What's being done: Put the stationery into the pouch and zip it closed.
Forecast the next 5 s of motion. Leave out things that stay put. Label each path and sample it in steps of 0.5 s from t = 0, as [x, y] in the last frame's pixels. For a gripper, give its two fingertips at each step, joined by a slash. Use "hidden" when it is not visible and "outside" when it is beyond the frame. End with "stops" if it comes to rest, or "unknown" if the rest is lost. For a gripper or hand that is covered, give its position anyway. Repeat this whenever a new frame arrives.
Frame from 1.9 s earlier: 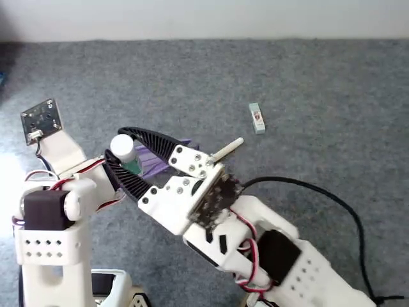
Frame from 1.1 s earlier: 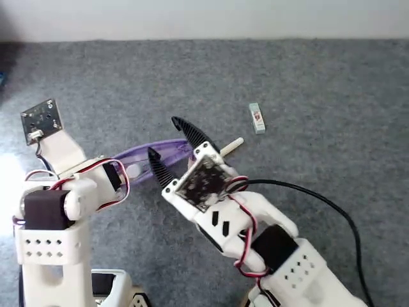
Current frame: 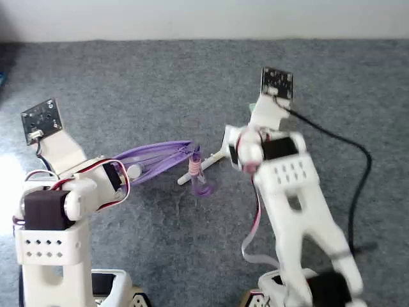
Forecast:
white pen: [211, 161] [211, 161] [211, 161] [219, 160] [228, 159] [227, 175] [214, 179] [148, 136] [143, 150] [148, 168] [147, 169]
right gripper: [226, 145]/[242, 132] [222, 136]/[249, 133] [224, 138]/[245, 143] [229, 131]/[245, 136] [234, 125]/[246, 128] [224, 132]/[237, 131] [200, 134]/[215, 128] [124, 114]/[137, 100] [125, 144]/[134, 129] [159, 160]/[173, 144] [220, 156]/[247, 140]

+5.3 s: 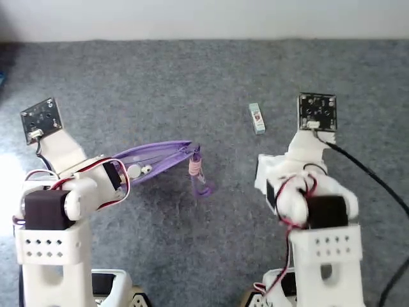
pale green eraser: [257, 118] [257, 118] [257, 118] hidden hidden hidden hidden hidden hidden [254, 132] [259, 155]
right gripper: [261, 170]/[292, 161] [268, 167]/[299, 161] [278, 124]/[307, 122] [260, 121]/[286, 117] [246, 119]/[269, 114] [247, 125]/[270, 121] [246, 126]/[270, 122] [239, 114]/[263, 109] [245, 123]/[269, 119] [246, 134]/[270, 130] [249, 156]/[275, 154]

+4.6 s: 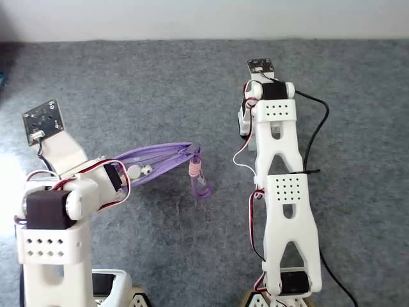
pale green eraser: [254, 136] [260, 159] [260, 163] [260, 166] [257, 164] [240, 157] [198, 140] [164, 132] [162, 139] [164, 145] [175, 147]
right gripper: [246, 138]/[270, 134] [250, 161]/[277, 159] [250, 162]/[276, 162] [251, 162]/[272, 162] [248, 161]/[263, 159] [229, 156]/[245, 151] [185, 143]/[204, 134] [149, 137]/[170, 126] [150, 143]/[166, 129] [154, 148]/[166, 131] [159, 146]/[173, 128]

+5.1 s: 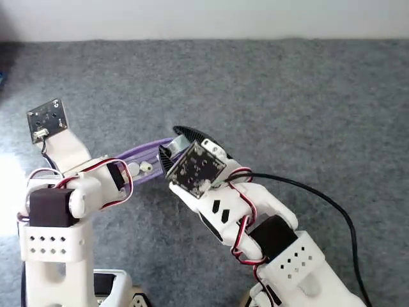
white pen: [146, 167] [146, 169] [143, 170] [138, 171] [135, 172] stops
pale green eraser: [176, 148] [166, 166] [153, 169] [151, 166] [150, 165] stops
right gripper: [160, 146]/[174, 128] [157, 157]/[178, 130] [159, 144]/[184, 118] [153, 152]/[165, 140] [179, 171]/[186, 163] [194, 181]/[203, 172] [188, 174]/[204, 162] [184, 168]/[203, 155] [182, 165]/[201, 153] [181, 168]/[197, 157] [180, 165]/[195, 156]

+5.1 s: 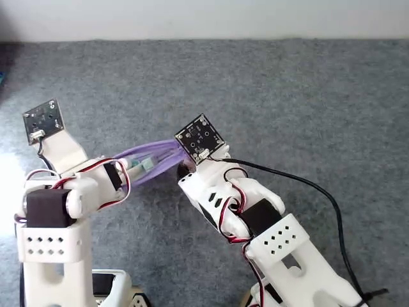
purple mesh zipper pouch: [151, 162] [152, 164] [152, 164] [152, 164] [152, 164] [159, 160] [185, 154] [211, 145] [251, 153] [250, 153] [239, 146]
green glue stick with white cap: [132, 165] [132, 165] [132, 165] [132, 165] [132, 165] [140, 155] hidden hidden [224, 140] [223, 141] hidden
white pen: [134, 172] [134, 172] [134, 172] [134, 172] [134, 172] [141, 164] [174, 162] hidden [217, 157] [219, 159] hidden
pale green eraser: [148, 164] [149, 165] [149, 165] [149, 165] [149, 165] [157, 162] hidden hidden hidden hidden hidden
left gripper: [113, 166]/[116, 171] [113, 166]/[116, 171] [113, 166]/[116, 171] [113, 167]/[116, 172] [113, 167]/[116, 172] [123, 148]/[130, 150] [161, 132]/[187, 134] [190, 136]/[235, 144] [187, 130]/[239, 141] [173, 138]/[222, 148] [151, 166]/[183, 172]
right gripper: [180, 164]/[195, 156] [180, 166]/[194, 158] [184, 165]/[196, 159] [188, 166]/[199, 161] [191, 170]/[202, 164] [203, 185]/[215, 178] [217, 200]/[231, 191] [227, 200]/[242, 192] [229, 198]/[245, 191] [230, 197]/[246, 190] [228, 171]/[247, 162]

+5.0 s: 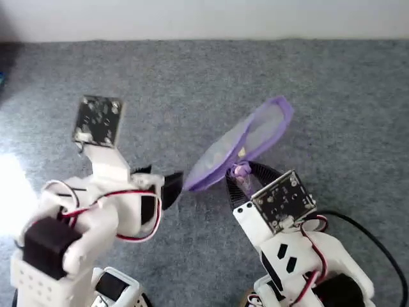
purple mesh zipper pouch: [239, 146] [234, 144] [235, 143] [236, 141] [228, 133] [222, 130] [212, 142] [201, 159] [195, 167] [171, 168] [142, 164]
left gripper: [151, 166]/[183, 172] [167, 199]/[221, 221] [192, 176]/[235, 199] [204, 154]/[230, 178] [199, 156]/[219, 165] [196, 156]/[210, 157] [188, 166]/[199, 169] [174, 185]/[186, 189] [164, 195]/[178, 198] [123, 178]/[168, 191] [77, 180]/[124, 174]
right gripper: [228, 171]/[247, 162] [228, 168]/[245, 157] [228, 168]/[245, 157] [228, 168]/[245, 157] [236, 152]/[251, 140] [243, 130]/[258, 114] [248, 108]/[261, 91] [261, 90]/[273, 76] [281, 78]/[291, 68] [257, 106]/[267, 96] [204, 137]/[217, 129]

